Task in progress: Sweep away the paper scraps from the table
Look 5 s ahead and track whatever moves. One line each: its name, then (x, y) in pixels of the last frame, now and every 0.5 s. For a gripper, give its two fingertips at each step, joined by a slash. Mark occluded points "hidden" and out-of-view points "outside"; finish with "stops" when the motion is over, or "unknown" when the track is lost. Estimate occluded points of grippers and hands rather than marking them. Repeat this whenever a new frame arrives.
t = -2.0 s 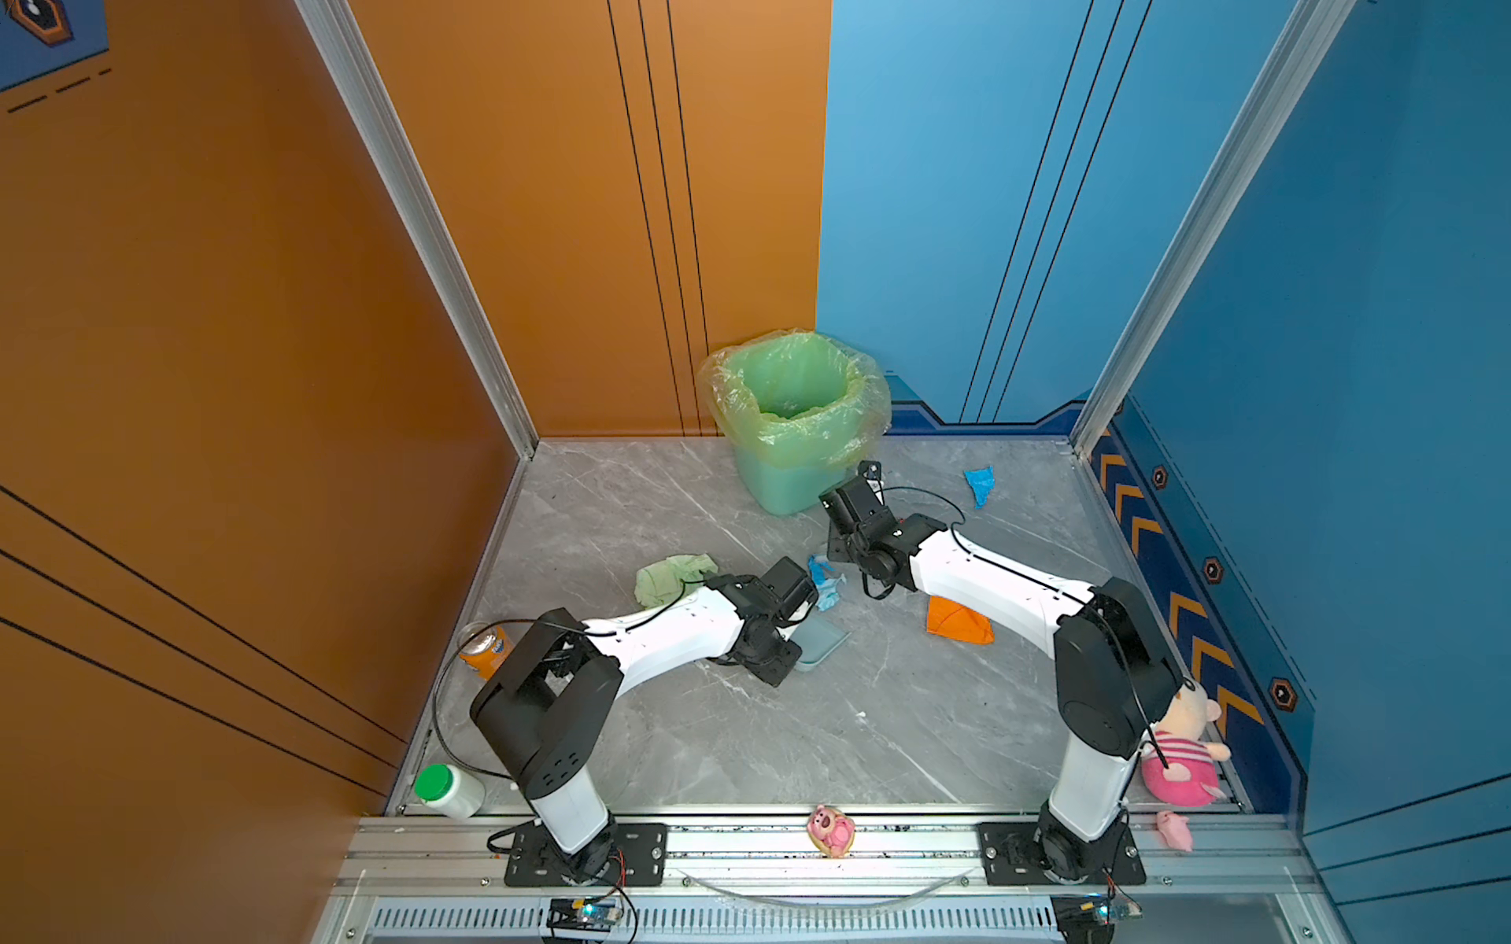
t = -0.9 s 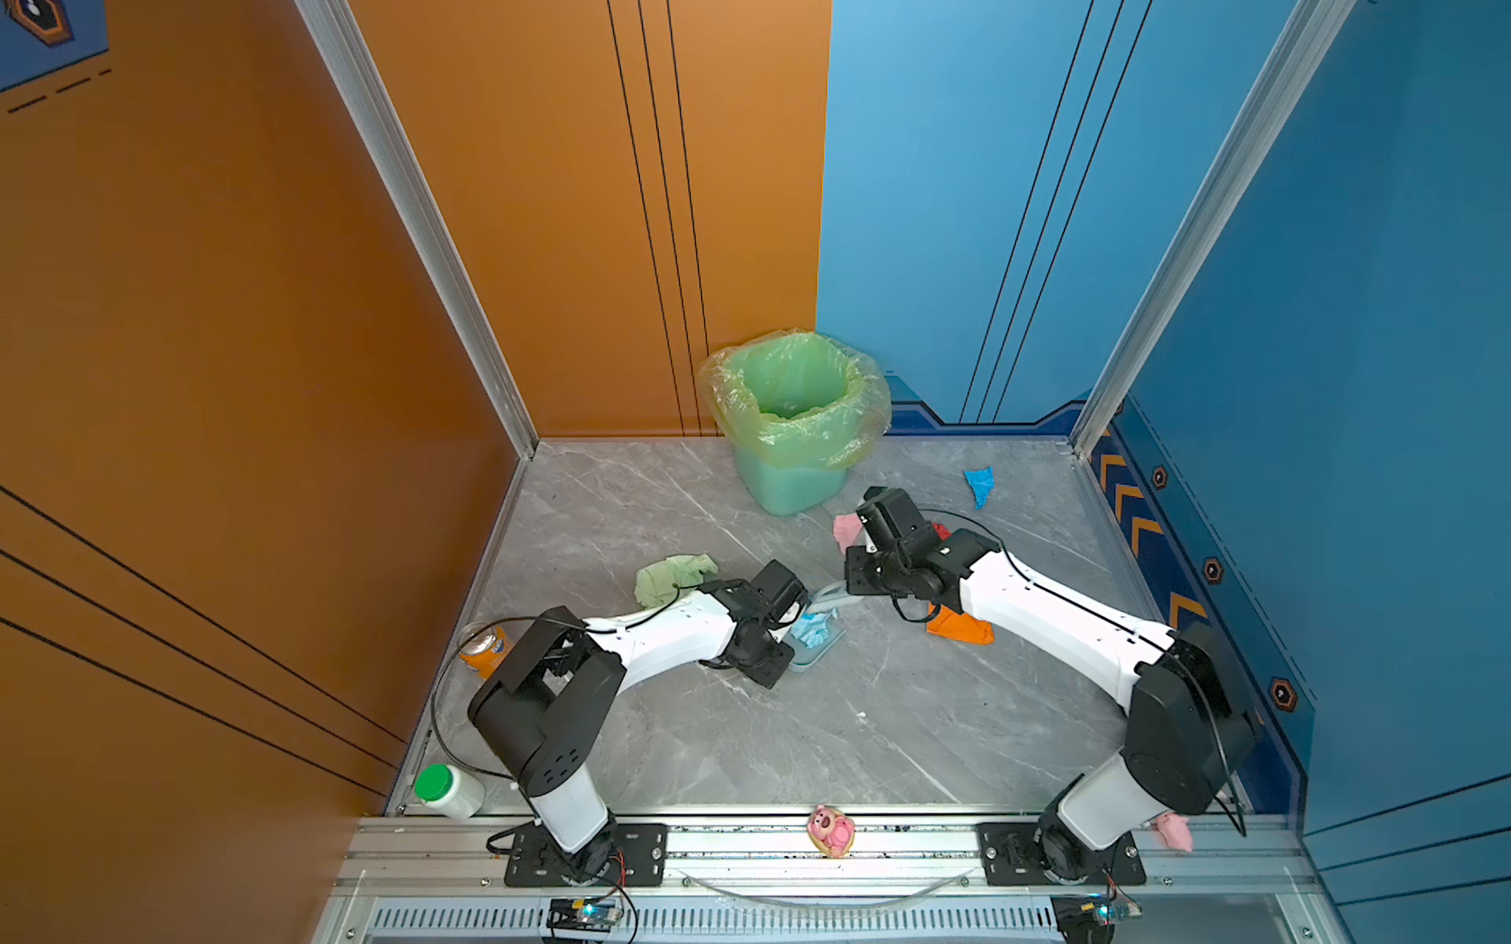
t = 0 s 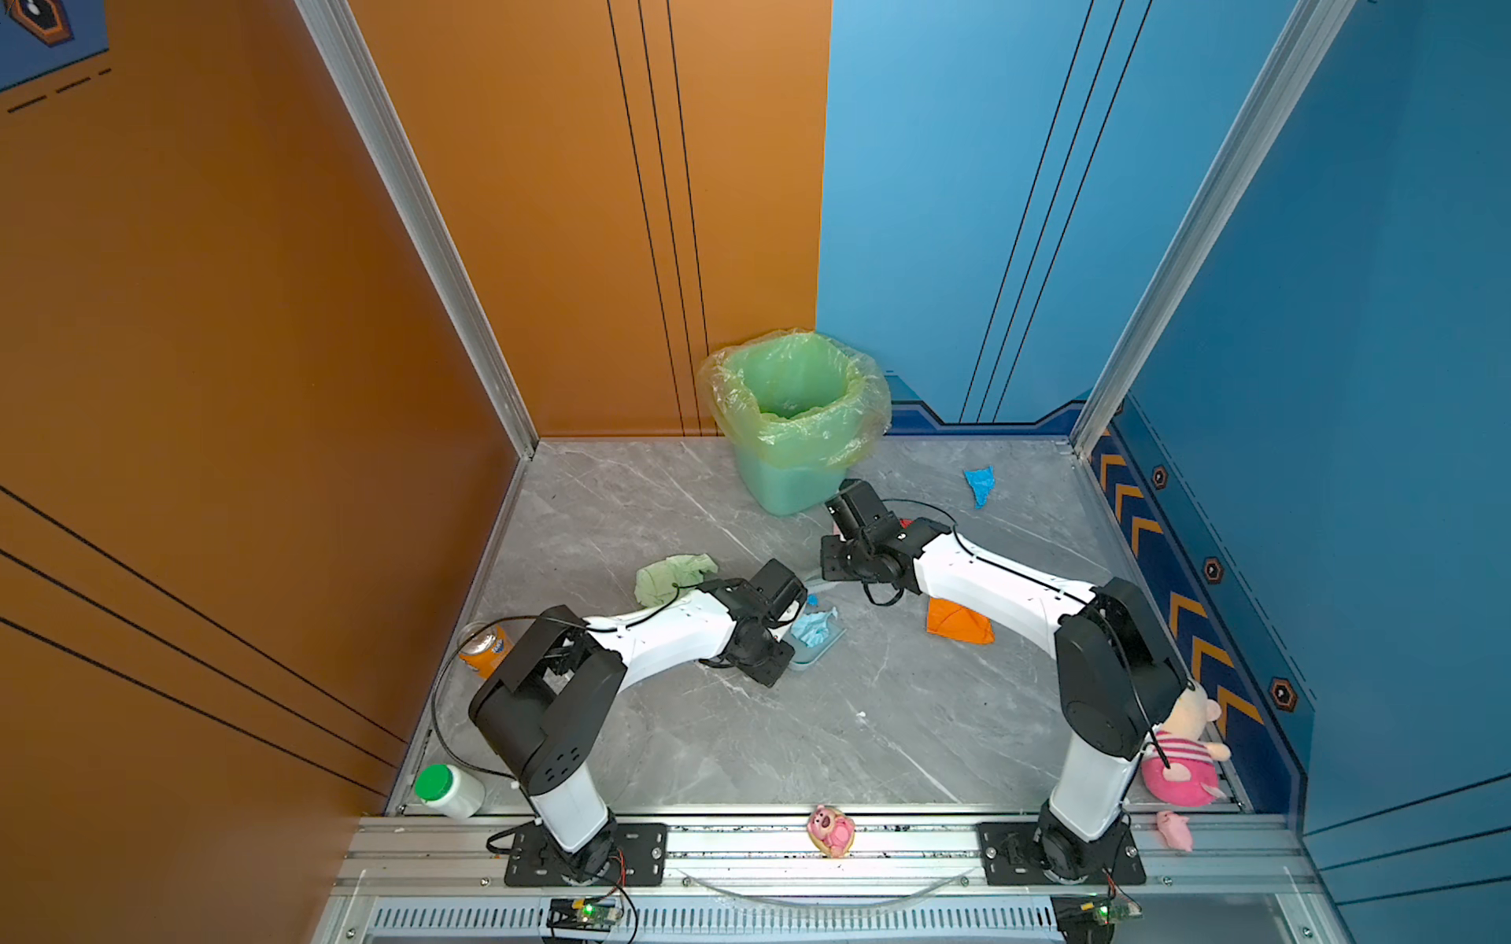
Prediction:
grey-blue dustpan: (807, 632) (807, 630) (809, 625) (817, 585) (811, 513) (800, 441) (787, 390) (766, 371) (747, 359) (746, 351) (745, 343)
small grey brush: (824, 578) (831, 602) (871, 568) (907, 562) (914, 557) (915, 557) (911, 562) stops
light blue paper scrap: (810, 625) (807, 632) (808, 625) (815, 588) (807, 514) (796, 444) (782, 395) (761, 376) (743, 365) (741, 358) hidden
robot's left gripper: (762, 662)/(771, 669) (764, 659)/(774, 666) (767, 654)/(777, 661) (774, 614)/(784, 621) (765, 553)/(777, 559) (754, 478)/(767, 482) (751, 432)/(763, 435) (730, 409)/(743, 412) (713, 400)/(726, 402) (713, 388)/(725, 390) (724, 385)/(736, 390)
robot's right gripper: (830, 559)/(840, 559) (841, 580)/(851, 580) (884, 542)/(893, 543) (926, 543)/(936, 546) (943, 535)/(952, 537) (936, 543)/(945, 546) (930, 545)/(939, 547) stops

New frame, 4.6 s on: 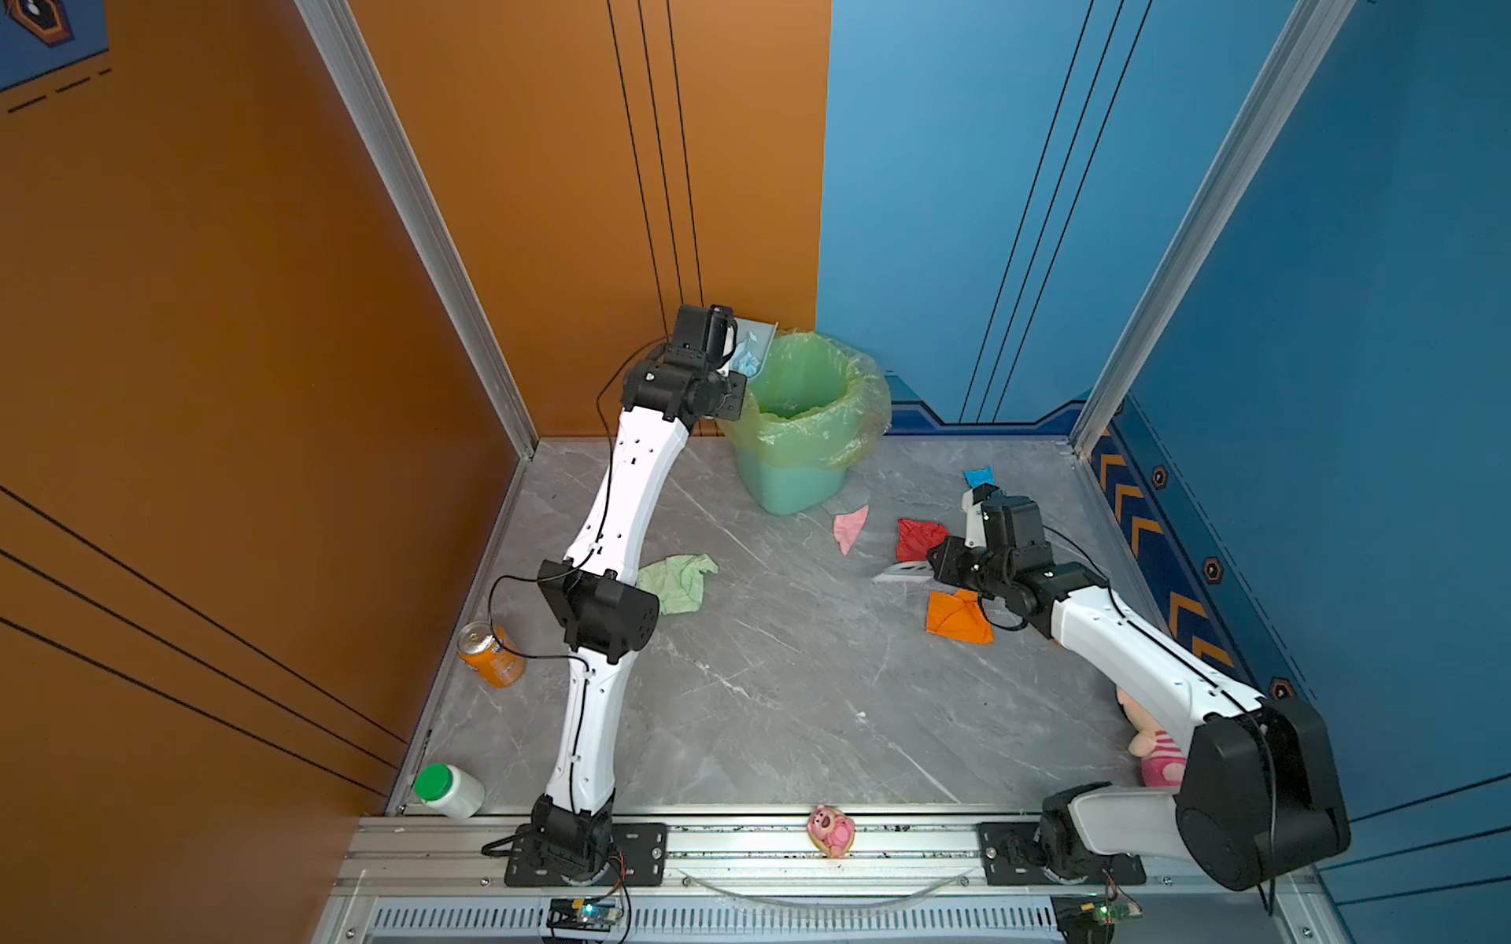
grey-blue dustpan: (746, 349) (745, 342) (747, 335) (758, 330) (767, 328) (775, 328) (782, 333) (784, 332) (785, 332) stops
small grey brush: (909, 571) (906, 573) (904, 573) (901, 575) (898, 577) (895, 578) (887, 581) (884, 583) stops
light blue paper scrap: (741, 356) hidden hidden hidden hidden hidden hidden hidden hidden hidden (818, 364)
robot's left gripper: (715, 390)/(727, 392) (723, 382)/(735, 388) (714, 379)/(725, 386) (725, 371)/(733, 381) (730, 368)/(736, 379) (738, 355)/(743, 367) (741, 359)/(744, 370) (741, 353)/(744, 365) (743, 348)/(744, 361) (751, 344)/(750, 356) (753, 339)/(751, 350)
robot's right gripper: (929, 554)/(938, 557) (926, 555)/(935, 558) (925, 558)/(934, 561) (921, 559)/(930, 562) (918, 560)/(927, 562) (915, 561)/(924, 564) (906, 565)/(915, 568) (904, 566)/(912, 568) (900, 566)/(909, 569) stops

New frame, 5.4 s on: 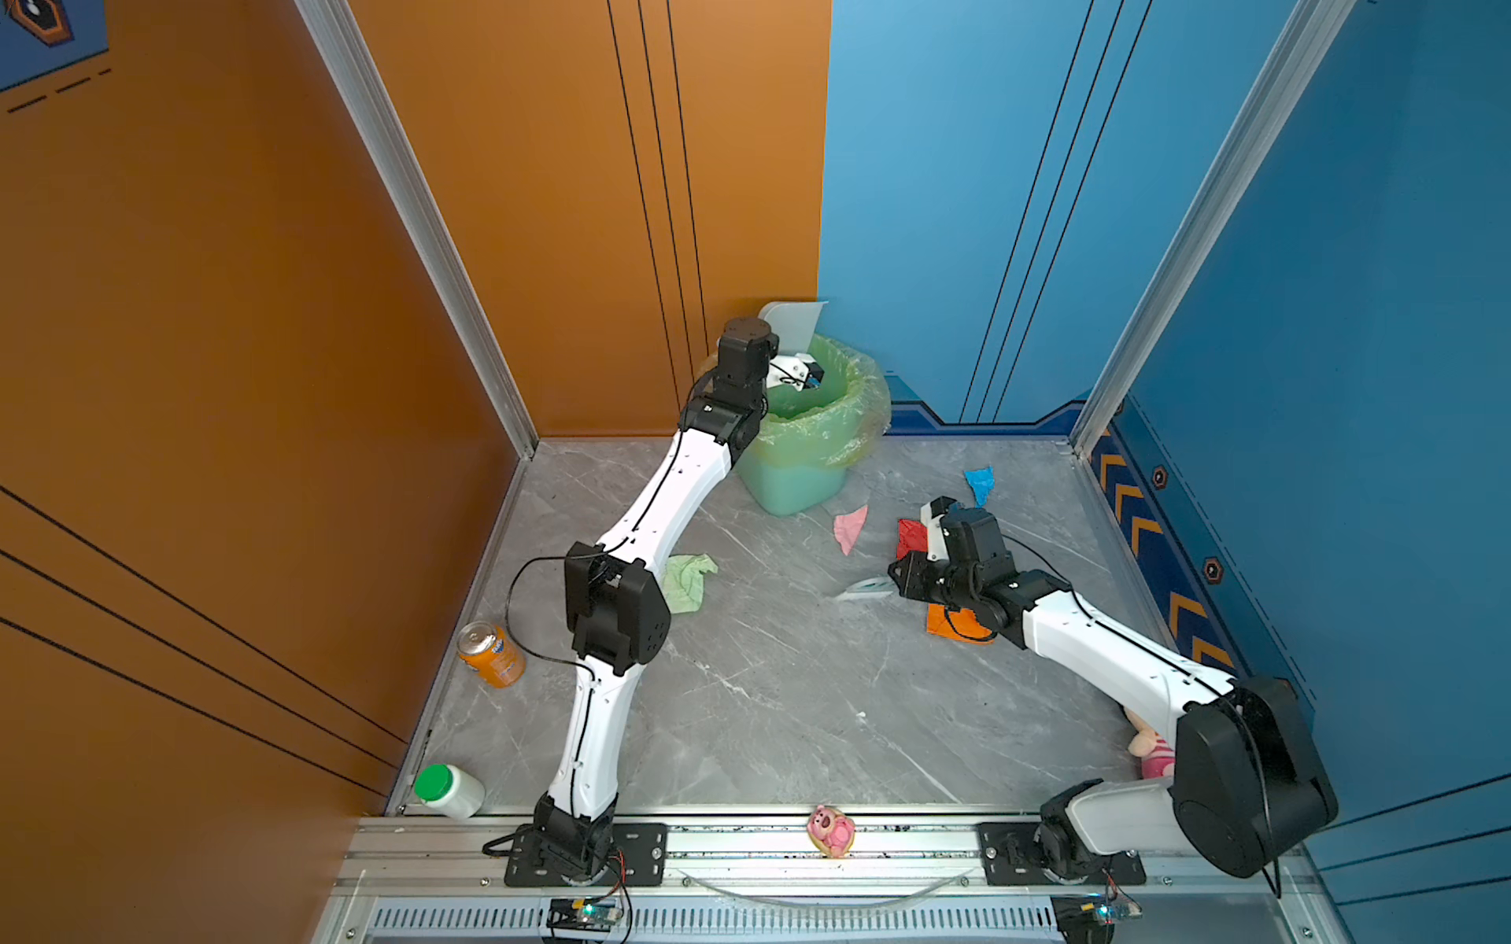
grey-blue dustpan: (789, 328) (781, 302) (742, 360) (702, 418) (654, 490) (644, 510) (648, 531) (703, 558) (720, 589) (731, 618) (747, 634)
small grey brush: (871, 588) (876, 585) (848, 558) (820, 532) (753, 543) (730, 568) (728, 580) (800, 542) (817, 519) (808, 519) (800, 533)
light green paper scrap: (675, 583) (675, 583) (675, 583) (675, 583) (676, 583) (682, 584) (702, 582) (762, 566) stops
robot's left gripper: (744, 326)/(741, 337) (731, 320)/(734, 333) (709, 357)/(718, 367) (674, 455)/(686, 461) (622, 546)/(636, 546) (614, 568)/(628, 567) (628, 574)/(641, 573) (686, 601)/(698, 602) (692, 625)/(705, 626) (701, 653)/(713, 655) (710, 669)/(722, 673)
robot's right gripper: (890, 570)/(899, 572) (893, 568)/(902, 570) (892, 543)/(901, 544) (846, 515)/(855, 513) (746, 535)/(754, 530) (689, 562)/(696, 556) (744, 583)/(751, 577) (820, 540)/(828, 535) (834, 515)/(843, 511) (820, 520)/(829, 516) (815, 526)/(824, 523)

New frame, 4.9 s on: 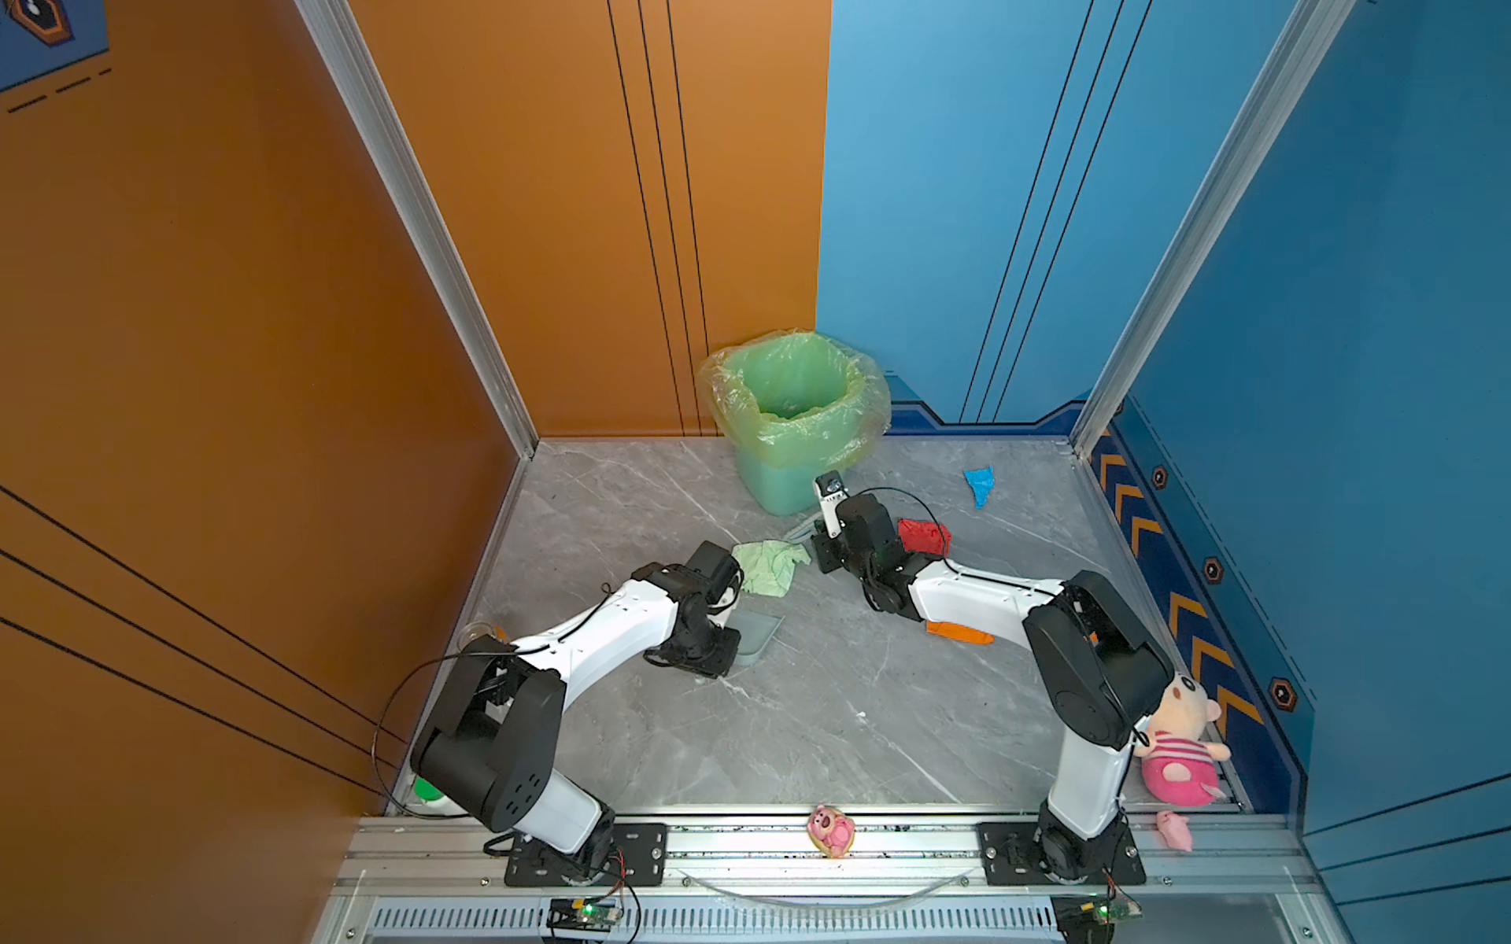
grey-blue dustpan: (748, 635) (744, 632) (747, 629) (752, 625) (760, 621) (770, 613) (776, 609) (779, 609) (779, 609) (778, 604) (771, 581)
small grey brush: (803, 526) (790, 558) (786, 586) (787, 597) (801, 588) (850, 542) (848, 543) (807, 568) (815, 560) (843, 543) (902, 519)
light green paper scrap: (767, 566) (758, 580) (758, 605) (759, 607) (768, 604) (781, 592) (789, 588) (785, 601) (787, 604) (790, 598) (785, 570)
robot's left gripper: (711, 668)/(722, 672) (711, 670)/(722, 673) (711, 667)/(722, 670) (720, 660)/(731, 663) (727, 655)/(738, 659) (736, 648)/(747, 651) (741, 644)/(752, 647) (746, 643)/(757, 646) (745, 647)/(756, 651) (747, 639)/(758, 643) (737, 619)/(748, 623)
robot's right gripper: (817, 524)/(826, 520) (794, 551)/(803, 547) (805, 590)/(813, 584) (802, 596)/(810, 590) (812, 582)/(820, 576) (868, 544)/(877, 539) (869, 547)/(879, 544) (817, 561)/(826, 556) (809, 590)/(816, 583) (856, 538)/(865, 534) (919, 526)/(929, 523)

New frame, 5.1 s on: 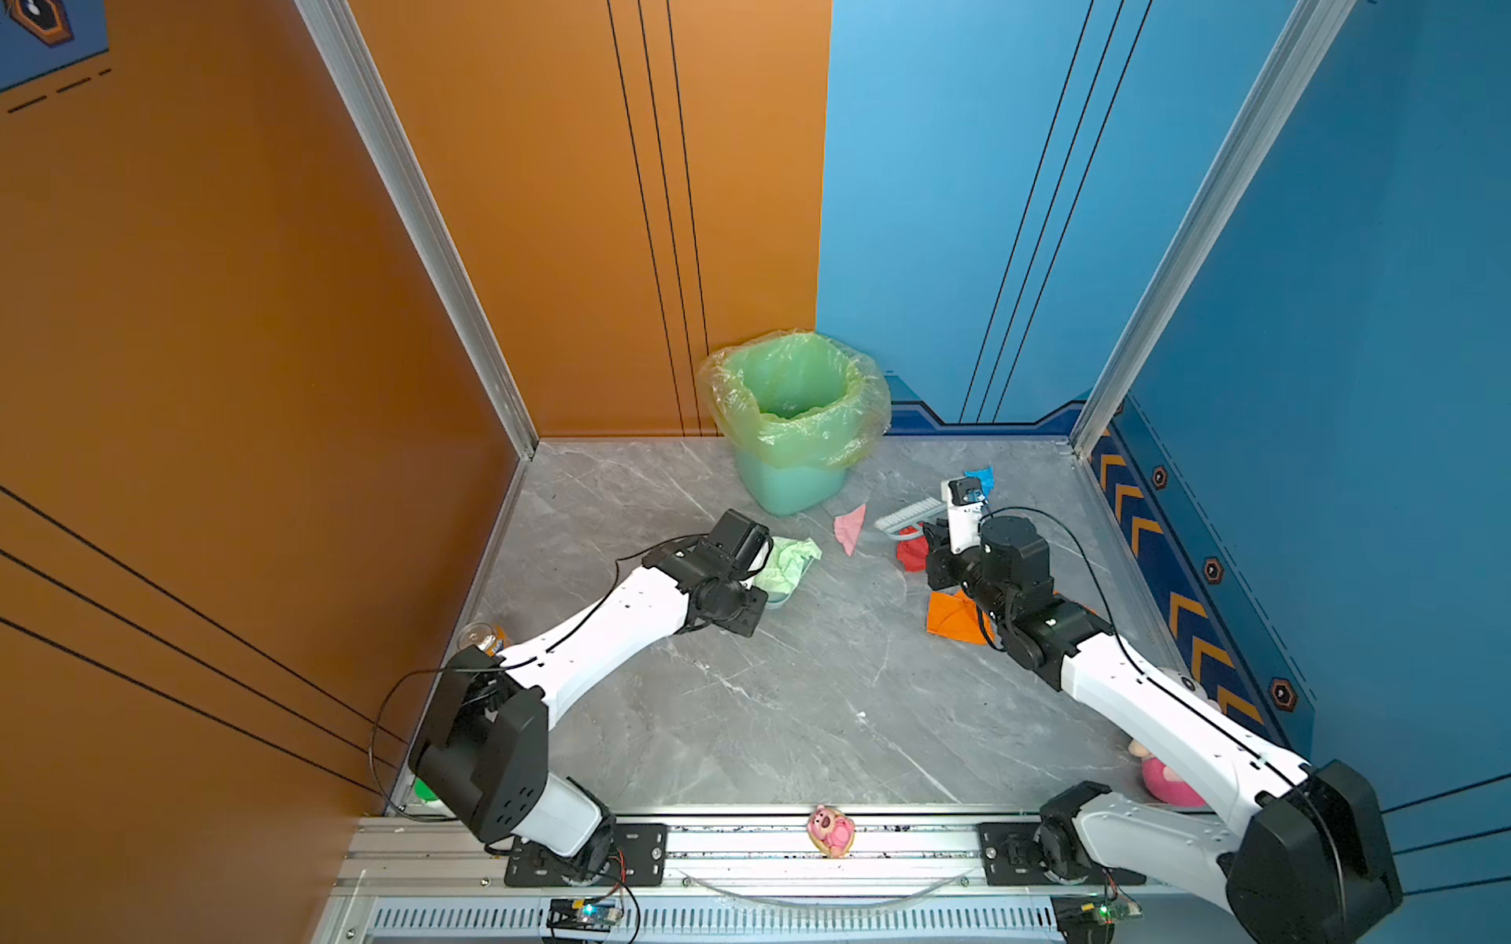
grey-blue dustpan: (770, 576) (760, 536) (718, 467) (727, 403) (735, 351) (738, 346) (739, 335) (735, 328) (738, 322) stops
small grey brush: (914, 514) (921, 517) (923, 531) (924, 543) (926, 553) (928, 558) (930, 562) (934, 565) (938, 568) stops
light green paper scrap: (784, 564) (774, 526) (732, 455) (737, 394) (742, 344) (743, 338) (753, 342) (742, 337) (742, 335) (745, 330) hidden
robot's left gripper: (736, 608)/(748, 613) (721, 571)/(734, 576) (679, 507)/(693, 511) (683, 437)/(696, 441) (692, 394)/(706, 397) (699, 391)/(712, 395) (710, 387)/(722, 392) (702, 377)/(713, 384) (706, 371)/(716, 378) (711, 360)/(719, 368) (715, 358)/(722, 367)
robot's right gripper: (926, 527)/(936, 524) (936, 528)/(946, 526) (938, 542)/(948, 540) (940, 544)/(950, 542) (937, 560)/(947, 559) (939, 566)/(949, 565) (943, 570)/(953, 569) (947, 573)/(957, 572) stops

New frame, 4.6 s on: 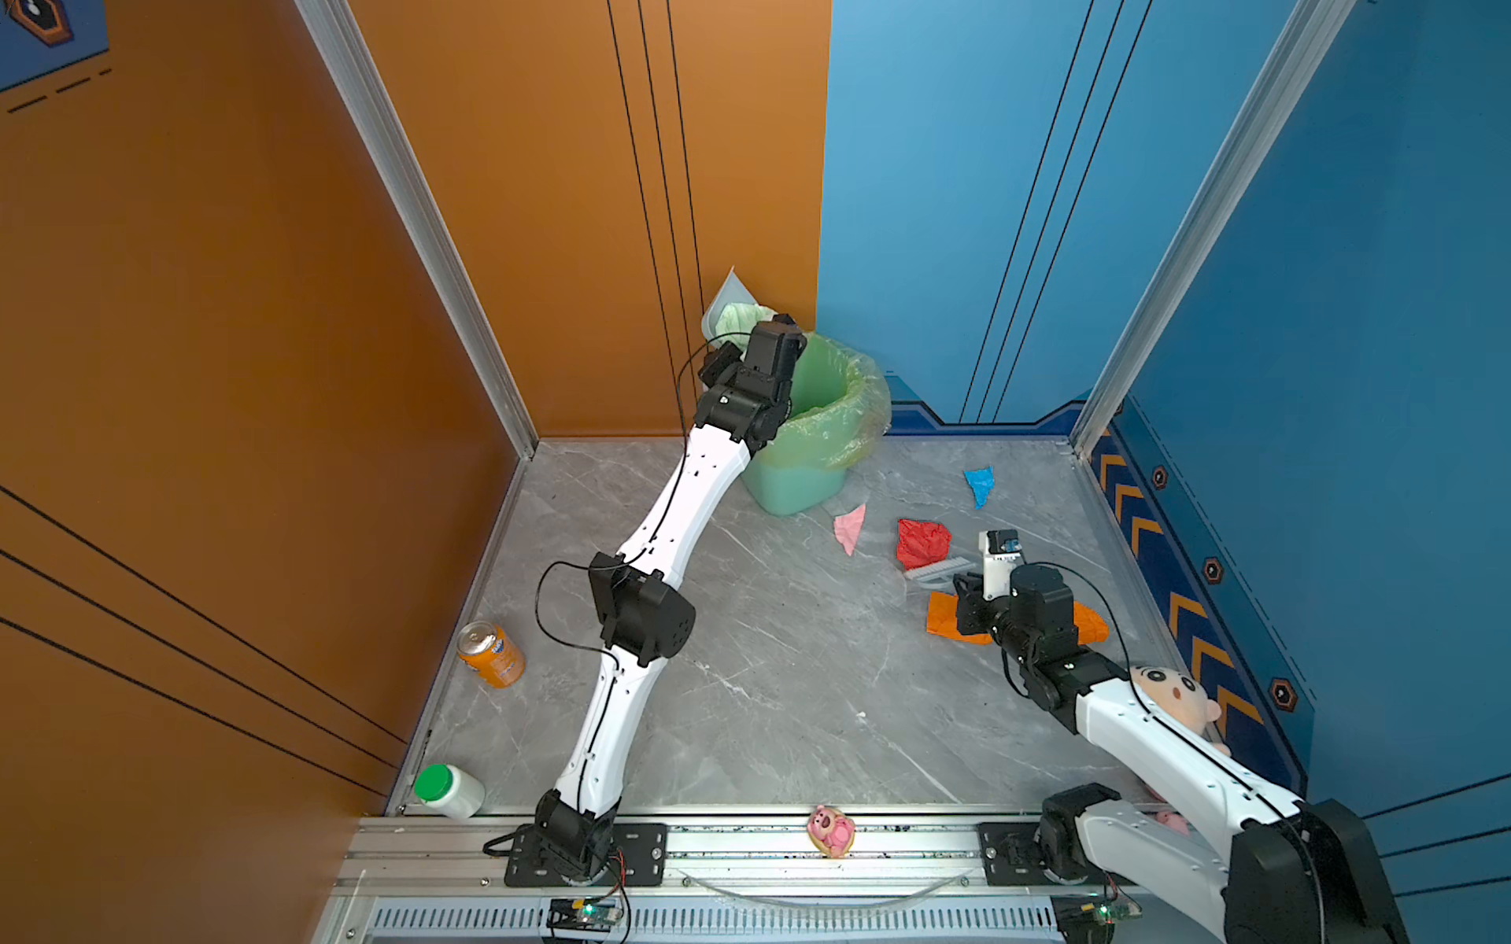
grey-blue dustpan: (739, 314) (747, 313) (754, 312) (751, 305) (759, 366) (766, 455) (761, 516) (779, 569) (799, 609) (813, 635) (818, 638)
small grey brush: (944, 571) (946, 571) (947, 571) (953, 551) (942, 501) (893, 485) (857, 506) (842, 530) (855, 545) (863, 553) (863, 568)
pink paper scrap: (850, 529) (850, 529) (850, 529) (850, 529) (850, 529) (850, 529) (846, 535) (849, 544) (861, 560) stops
robot's left gripper: (710, 357)/(718, 365) (722, 357)/(727, 367) (725, 346)/(731, 356) (724, 355)/(733, 363) (727, 405)/(738, 412) (736, 498)/(748, 504) (726, 563)/(738, 569) (744, 610)/(755, 616) (755, 638)/(765, 644) (770, 668)/(779, 676) (774, 664)/(783, 672)
robot's right gripper: (956, 578)/(966, 577) (957, 578)/(967, 577) (960, 578)/(970, 578) (967, 561)/(977, 561) (956, 506)/(965, 507) (906, 484)/(915, 485) (865, 509)/(874, 509) (852, 533)/(860, 532) (865, 560)/(873, 559) (876, 532)/(885, 532) (876, 560)/(885, 560)

